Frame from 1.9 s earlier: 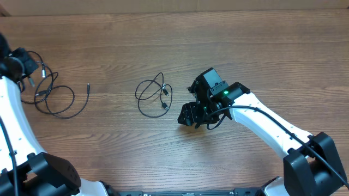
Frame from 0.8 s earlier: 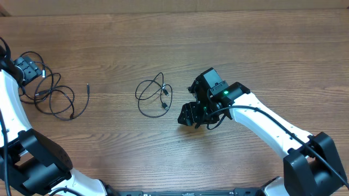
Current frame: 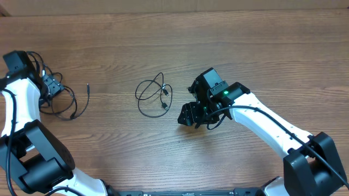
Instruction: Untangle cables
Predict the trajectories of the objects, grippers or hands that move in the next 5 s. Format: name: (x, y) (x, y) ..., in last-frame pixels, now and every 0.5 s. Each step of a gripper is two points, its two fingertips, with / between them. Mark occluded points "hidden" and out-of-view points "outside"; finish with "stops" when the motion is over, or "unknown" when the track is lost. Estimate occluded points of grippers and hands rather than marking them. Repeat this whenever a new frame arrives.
black cable with slim plug: (61, 98) (61, 98) (61, 98) (62, 97) (23, 91) (30, 105) (32, 108) stops
robot's left gripper: (40, 104)/(56, 90) (49, 108)/(60, 100) (45, 109)/(56, 100) (52, 109)/(52, 108) (1, 100)/(1, 100) outside/(15, 79) (21, 92)/(39, 74) (100, 67)/(123, 63) (153, 74)/(173, 79) (161, 77)/(174, 79) (166, 71)/(166, 71)
robot's right gripper: (182, 121)/(196, 120) (182, 122)/(197, 121) (182, 123)/(197, 122) (183, 123)/(198, 122) (183, 124)/(198, 123) (183, 123)/(198, 122) (183, 123)/(197, 122) (192, 121)/(209, 123) (225, 114)/(247, 126) (229, 114)/(251, 126) (229, 114)/(251, 127)

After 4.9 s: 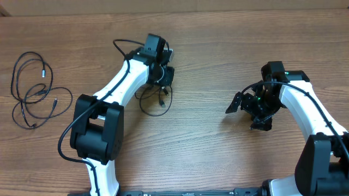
thin black cable with white tag: (155, 94) (141, 70) (120, 70) (121, 68) (121, 68) (121, 68) (121, 68) (121, 68) (121, 68) (115, 64) (74, 59)
robot's left gripper: (167, 79)/(167, 79) (134, 26)/(134, 26) outside/(0, 21) (46, 20)/(46, 20) (120, 31)/(120, 31) (139, 38)/(144, 37) (143, 48)/(158, 46) (153, 65)/(166, 63) (159, 68)/(160, 68) (134, 60)/(134, 60) (27, 30)/(27, 30)

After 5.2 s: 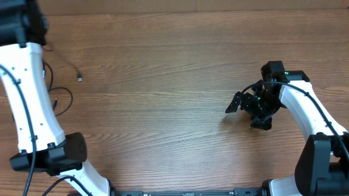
thin black cable with white tag: (49, 57) (33, 76) (37, 80) (39, 83) stops
robot's left gripper: outside outside outside (44, 42)/(65, 20) (119, 39)/(119, 39) (144, 61)/(145, 61) (142, 80)/(142, 80) (128, 105)/(129, 105) (104, 102)/(135, 102) (67, 106)/(101, 95) (65, 121)/(99, 112)
robot's right gripper: (229, 114)/(251, 126) (229, 114)/(251, 126) (229, 114)/(251, 126) (229, 114)/(251, 126) (239, 117)/(239, 117) (229, 110)/(229, 110) (243, 97)/(243, 97) (254, 107)/(254, 107) (239, 104)/(260, 107) (254, 91)/(268, 93) (282, 112)/(284, 112)

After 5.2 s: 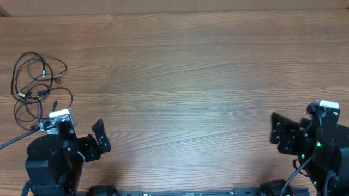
robot's right gripper: (274, 117)/(303, 122) (271, 118)/(306, 125) (271, 119)/(306, 125) (282, 119)/(315, 128) (272, 118)/(301, 125) (268, 106)/(295, 111) (264, 104)/(292, 108) (259, 107)/(287, 111) stops

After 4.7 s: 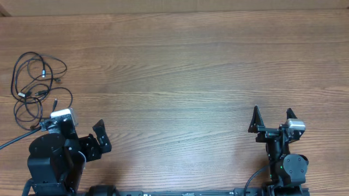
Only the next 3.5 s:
robot's left gripper: (66, 130)/(101, 121) (66, 130)/(101, 121) (79, 113)/(110, 107) (84, 108)/(114, 107) (91, 110)/(121, 110) (95, 114)/(124, 115) stops

